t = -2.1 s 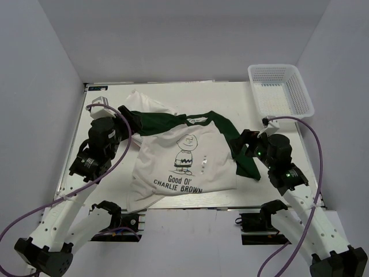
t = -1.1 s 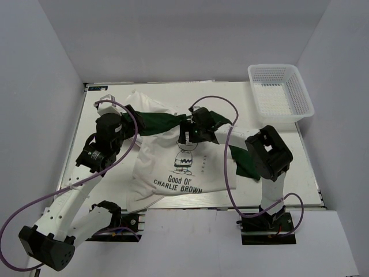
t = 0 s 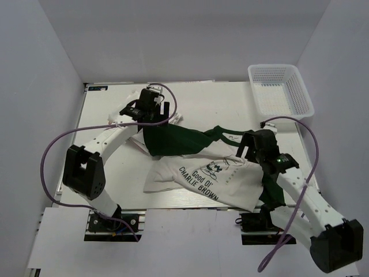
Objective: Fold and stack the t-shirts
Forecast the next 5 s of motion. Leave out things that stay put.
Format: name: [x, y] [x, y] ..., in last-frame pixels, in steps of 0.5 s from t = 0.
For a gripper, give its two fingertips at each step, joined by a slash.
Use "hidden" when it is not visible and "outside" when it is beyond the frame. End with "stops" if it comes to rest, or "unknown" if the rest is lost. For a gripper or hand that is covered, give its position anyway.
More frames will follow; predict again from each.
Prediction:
white Charlie Brown t-shirt with green sleeves: [212, 166] [213, 166] [218, 167] [226, 167] stops
stack of folded t-shirts: [146, 122] [146, 122] [146, 122] [146, 122] [145, 122] [128, 100] [119, 92] [114, 89] stops
robot's left gripper: [147, 120]/[165, 122] [137, 117]/[157, 116] [139, 122]/[158, 122] [145, 127]/[163, 132] [145, 127]/[160, 135] [129, 104]/[144, 109] [118, 91]/[133, 94] [117, 89]/[133, 88] [108, 72]/[125, 70] [145, 113]/[159, 112] [168, 137]/[183, 139]
robot's right gripper: [238, 150]/[256, 155] [186, 147]/[199, 145] [197, 149]/[210, 151] [207, 151]/[221, 154] [205, 150]/[219, 152] [202, 147]/[216, 150] [201, 146]/[215, 149] [202, 147]/[215, 149] [206, 150]/[220, 150] [220, 146]/[236, 150] [251, 155]/[267, 164]

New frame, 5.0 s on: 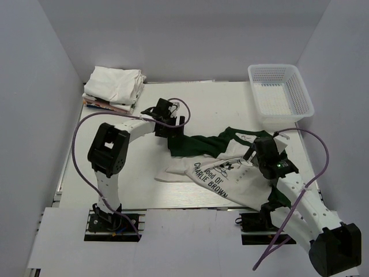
white Charlie Brown t-shirt with green sleeves: [227, 167] [226, 166] [213, 168] [208, 167] [204, 155] [199, 129] [203, 130] [204, 154] [199, 167] [192, 167] [192, 167]
robot's left gripper: [168, 137]/[183, 139] [169, 141]/[169, 141] [142, 146]/[142, 146] [138, 151]/[138, 151] [138, 129]/[138, 129] [107, 100]/[107, 100] [42, 105]/[42, 105] [46, 76]/[46, 76] [119, 110]/[119, 110] [118, 110]/[133, 100] [155, 151]/[171, 146]
robot's right gripper: [250, 155]/[266, 164] [257, 150]/[273, 161] [234, 133]/[250, 138] [228, 129]/[243, 134] [236, 126]/[236, 126] [276, 94]/[276, 94] [346, 89]/[346, 89] [313, 55]/[313, 55] [226, 102]/[226, 102] [213, 105]/[229, 106] [219, 159]/[235, 157]

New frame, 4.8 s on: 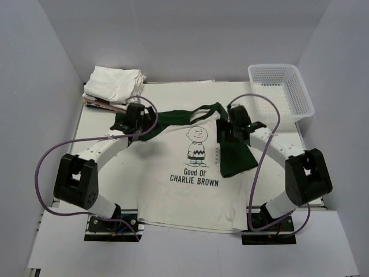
white Charlie Brown t-shirt with green sleeves: [192, 167] [192, 167] [190, 166] [189, 166] [189, 166] [190, 164] [183, 148] stops
robot's left gripper: [144, 132]/[160, 125] [159, 157]/[174, 152] [154, 154]/[170, 149] [149, 157]/[167, 154] [158, 175]/[174, 171] [147, 158]/[164, 153] [164, 106]/[179, 105] [141, 122]/[158, 120] [128, 145]/[144, 139] [124, 144]/[139, 137] [121, 144]/[137, 137]
robot's right gripper: [218, 140]/[235, 139] [230, 162]/[230, 162] [256, 150]/[256, 150] [236, 142]/[254, 144] [202, 120]/[217, 119] [212, 130]/[227, 133] [206, 177]/[222, 179] [203, 146]/[221, 146] [218, 139]/[223, 139] [226, 132]/[238, 133] [212, 129]/[227, 129]

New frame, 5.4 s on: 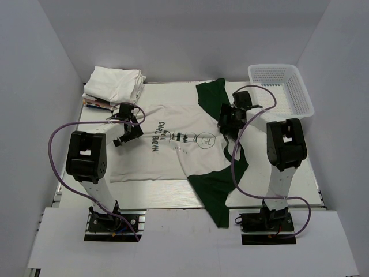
robot's left gripper: [121, 144]/[136, 137] [119, 144]/[134, 137] [121, 143]/[136, 136] [120, 143]/[136, 136] [121, 145]/[137, 138] [122, 144]/[138, 137] [122, 144]/[139, 138] [120, 146]/[136, 139] [122, 137]/[136, 125] [129, 170]/[142, 158] [129, 173]/[143, 162]
robot's right gripper: [219, 125]/[234, 128] [229, 117]/[243, 120] [221, 124]/[237, 123] [241, 135]/[247, 135] [253, 135]/[253, 135] [240, 127]/[257, 130] [223, 128]/[237, 130] [230, 122]/[245, 125] [209, 134]/[225, 131] [226, 183]/[243, 186] [241, 176]/[241, 176]

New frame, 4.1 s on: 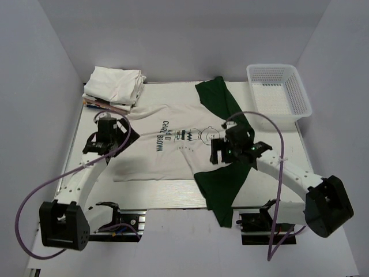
white Charlie Brown t-shirt with green sleeves: [186, 144] [186, 144] [186, 144] [187, 143] [188, 144] [188, 144] [189, 144] [189, 146] [189, 146] [189, 144] [190, 136]
robot's left gripper: [124, 147]/[138, 135] [129, 171]/[143, 159] [128, 173]/[142, 161] [125, 169]/[140, 158] [119, 179]/[133, 165] [126, 183]/[128, 180] [128, 180]/[128, 180] [122, 176]/[122, 176] [120, 183]/[120, 183] [123, 177]/[123, 177] [121, 162]/[121, 162]
robot's right gripper: [211, 159]/[228, 157] [228, 183]/[240, 186] [242, 166]/[242, 166] [250, 148]/[255, 150] [244, 159]/[263, 165] [235, 181]/[251, 189] [235, 192]/[235, 192] [236, 184]/[236, 184] [246, 185]/[246, 185] [242, 166]/[242, 166] [237, 135]/[237, 135]

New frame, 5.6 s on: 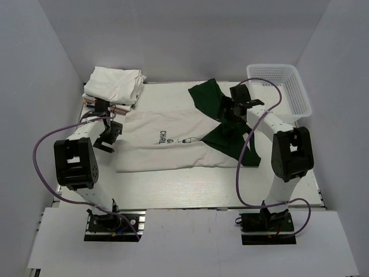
white Charlie Brown t-shirt with green sleeves: [190, 135] [190, 135] [190, 135] [190, 134] [190, 135] [191, 138] [193, 152] [194, 160] stops
robot's left gripper: [113, 151]/[120, 135] [114, 142]/[122, 125] [117, 156]/[128, 141] [116, 158]/[127, 143] [123, 153]/[134, 139] [133, 161]/[143, 147] [125, 170]/[137, 155] [119, 148]/[129, 138] [124, 137]/[127, 134] [126, 137]/[126, 137] [124, 132]/[124, 132]
robot's right gripper: [218, 118]/[234, 123] [218, 139]/[234, 142] [210, 136]/[224, 139] [194, 106]/[206, 110] [214, 122]/[229, 127] [221, 150]/[235, 155] [229, 160]/[245, 165] [222, 113]/[238, 117] [216, 100]/[231, 102] [209, 95]/[223, 95] [210, 97]/[212, 97]

